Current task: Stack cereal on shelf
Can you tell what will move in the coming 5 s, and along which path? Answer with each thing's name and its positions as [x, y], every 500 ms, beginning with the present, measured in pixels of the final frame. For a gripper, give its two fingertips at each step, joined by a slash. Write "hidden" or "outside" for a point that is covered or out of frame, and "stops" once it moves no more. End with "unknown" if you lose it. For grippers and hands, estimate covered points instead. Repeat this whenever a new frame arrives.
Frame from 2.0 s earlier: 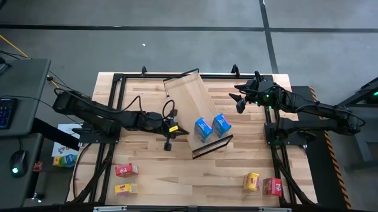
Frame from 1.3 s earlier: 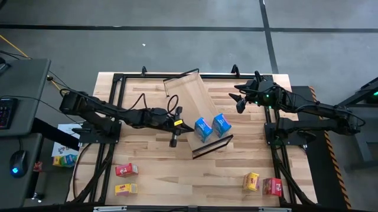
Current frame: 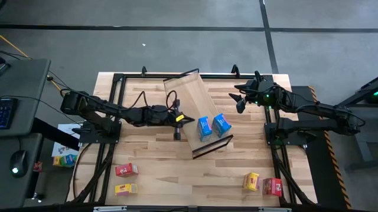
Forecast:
robot's left gripper: [195, 120]/[195, 120] [197, 120]/[197, 120] [198, 123]/[198, 123] [198, 125]/[198, 125] [187, 119]/[187, 119] [151, 109]/[151, 109] [148, 109]/[148, 109] [148, 109]/[148, 109] [147, 103]/[147, 103] stops
robot's right gripper: [229, 94]/[234, 87] [229, 93]/[234, 87] [229, 93]/[234, 87] [229, 93]/[234, 87] [229, 93]/[234, 87] [229, 93]/[234, 87] [233, 83]/[238, 76] [255, 127]/[263, 125] [257, 165]/[267, 164] [251, 181]/[261, 180] [252, 179]/[262, 178]

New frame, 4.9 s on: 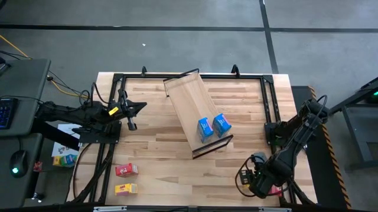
robot's right gripper: [251, 180]/[262, 179] [249, 177]/[259, 176] [249, 178]/[259, 177] [249, 178]/[259, 176] [247, 184]/[258, 183] [251, 185]/[262, 184] [250, 183]/[261, 183] [250, 183]/[261, 182] [249, 180]/[259, 179] [244, 176]/[253, 173] [243, 180]/[253, 176]

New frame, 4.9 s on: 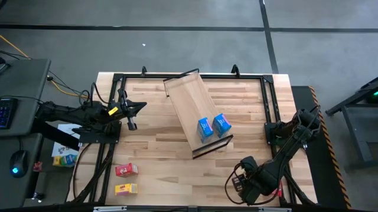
yellow cereal box: hidden hidden hidden hidden hidden hidden [248, 185] [247, 186] hidden [201, 155] [201, 90]
robot's right gripper: [244, 180]/[253, 177] [243, 180]/[252, 176] [243, 181]/[252, 176] [242, 182]/[252, 177] [245, 182]/[256, 176] [244, 182]/[256, 178] [243, 187]/[255, 184] [245, 186]/[253, 184] [239, 191]/[243, 189] [203, 153]/[203, 148] [205, 92]/[208, 89]

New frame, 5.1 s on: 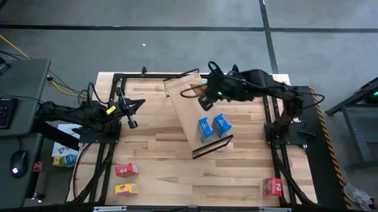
robot's right gripper: [205, 91]/[209, 88] [206, 99]/[210, 96] [207, 103]/[210, 100] [204, 106]/[208, 104] [204, 108]/[209, 105] [202, 107]/[208, 102] [200, 106]/[207, 102] stops

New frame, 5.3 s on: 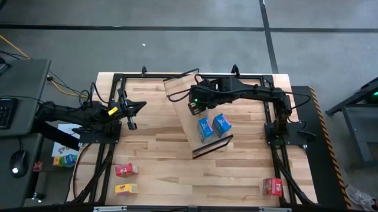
robot's left gripper: [147, 103]/[147, 103] [147, 103]/[147, 103] [147, 103]/[147, 103] [147, 103]/[147, 103] [147, 102]/[147, 102] [148, 108]/[148, 108] [148, 111]/[148, 111] [147, 110]/[147, 110] [147, 110]/[147, 110] [147, 110]/[147, 111] [147, 109]/[148, 117]
robot's right gripper: [200, 106]/[207, 103] [201, 107]/[208, 103] [200, 107]/[211, 101] [204, 102]/[214, 95] [216, 103]/[226, 92] [229, 115]/[236, 104] [235, 126]/[233, 111] [232, 128]/[230, 114] [232, 122]/[232, 108] [231, 116]/[233, 103] [232, 116]/[233, 103]

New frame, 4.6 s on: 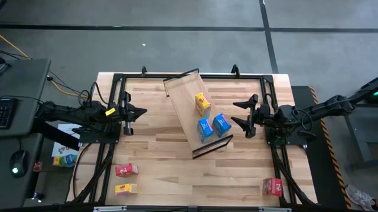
robot's left gripper: [147, 110]/[147, 111] [147, 108]/[148, 117] [147, 108]/[148, 118] [147, 108]/[148, 118] [156, 118]/[154, 129] [151, 125]/[148, 134] [143, 178]/[138, 188] [132, 180]/[131, 191] [127, 184]/[126, 195] stops
robot's right gripper: [231, 117]/[233, 104] [233, 115]/[234, 102] [234, 112]/[234, 111] stops

